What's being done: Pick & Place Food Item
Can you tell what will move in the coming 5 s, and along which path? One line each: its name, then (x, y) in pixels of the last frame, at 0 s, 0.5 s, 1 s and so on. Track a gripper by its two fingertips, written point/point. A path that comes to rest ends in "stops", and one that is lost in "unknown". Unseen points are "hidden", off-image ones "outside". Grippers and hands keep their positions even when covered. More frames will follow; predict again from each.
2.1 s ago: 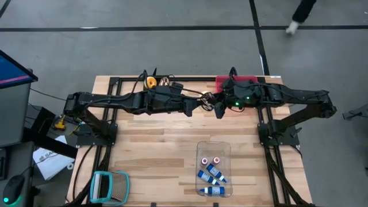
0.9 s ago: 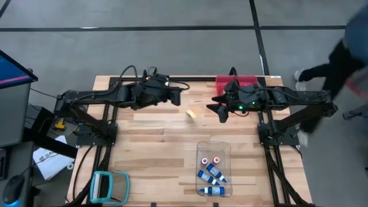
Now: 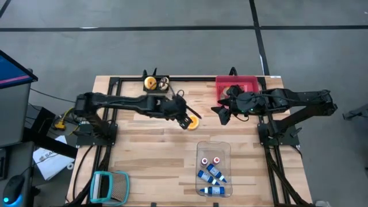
toy donut with striped icing and orange underside: (192, 122) (192, 122) (192, 122) (193, 119) (184, 105) (161, 82) (156, 82) stops
robot's left gripper: (183, 110)/(187, 114) (183, 115)/(189, 119) (186, 117)/(191, 121) (188, 116)/(192, 119) (184, 105)/(185, 105) (151, 76)/(152, 76) (152, 79)/(152, 79) (154, 79)/(156, 80) (151, 77)/(155, 80) (150, 77)/(155, 80) (147, 75)/(155, 79)

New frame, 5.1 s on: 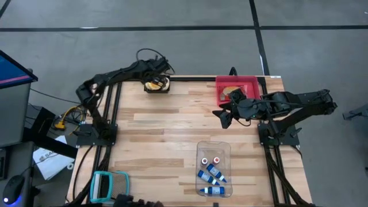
robot's left gripper: (146, 73)/(153, 77) (153, 86)/(159, 92) (152, 118)/(151, 125) (143, 120)/(142, 126) (141, 109)/(144, 115) (143, 110)/(145, 116) stops
robot's right gripper: (213, 112)/(219, 106) (215, 109)/(221, 104) (213, 111)/(219, 107) (215, 119)/(220, 115) (201, 125)/(205, 118) (198, 113)/(197, 107) (224, 121)/(221, 113) (232, 121)/(231, 112) (231, 125)/(231, 116) stops

